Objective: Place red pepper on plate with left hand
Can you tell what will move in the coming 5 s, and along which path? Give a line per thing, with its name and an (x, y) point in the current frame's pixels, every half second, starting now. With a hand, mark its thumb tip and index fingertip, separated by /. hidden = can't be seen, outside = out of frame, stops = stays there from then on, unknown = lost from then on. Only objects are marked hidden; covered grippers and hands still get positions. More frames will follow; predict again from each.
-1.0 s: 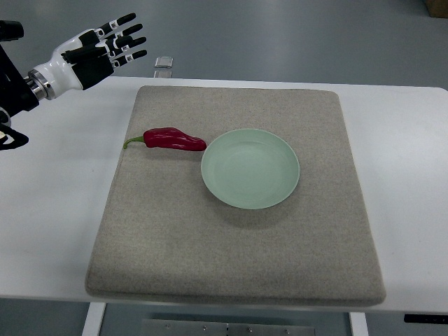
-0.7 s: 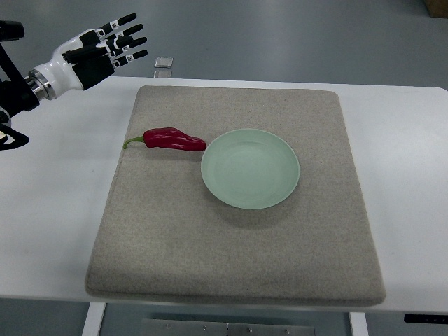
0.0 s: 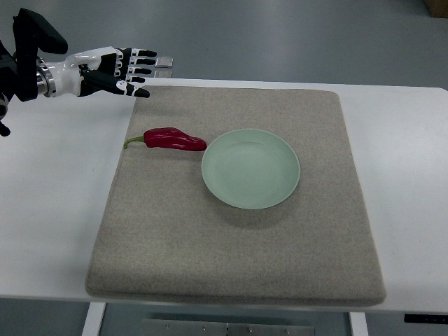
red pepper: (170, 139) (170, 139) (170, 139) (170, 139) (170, 139) (171, 140) (170, 135) (158, 95) (198, 86) (228, 126) (239, 144)
left robot hand: (148, 94)/(156, 54) (153, 135)/(176, 87) (153, 156)/(182, 112) (159, 153)/(184, 121) (166, 155)/(189, 126) (170, 152)/(187, 133) (169, 145)/(182, 131) (157, 105)/(170, 90) (198, 98)/(214, 83) (223, 140)/(246, 117) (226, 165)/(259, 127)

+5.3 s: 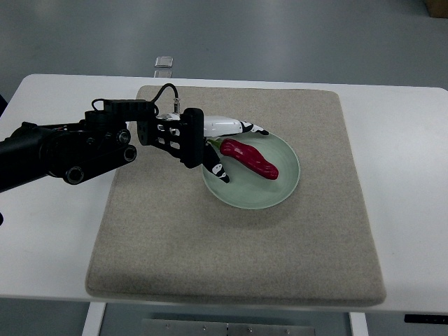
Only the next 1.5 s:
left robot hand: (228, 181)/(268, 134) (202, 137)/(229, 98) (175, 93)/(190, 62) (149, 49)/(151, 26)

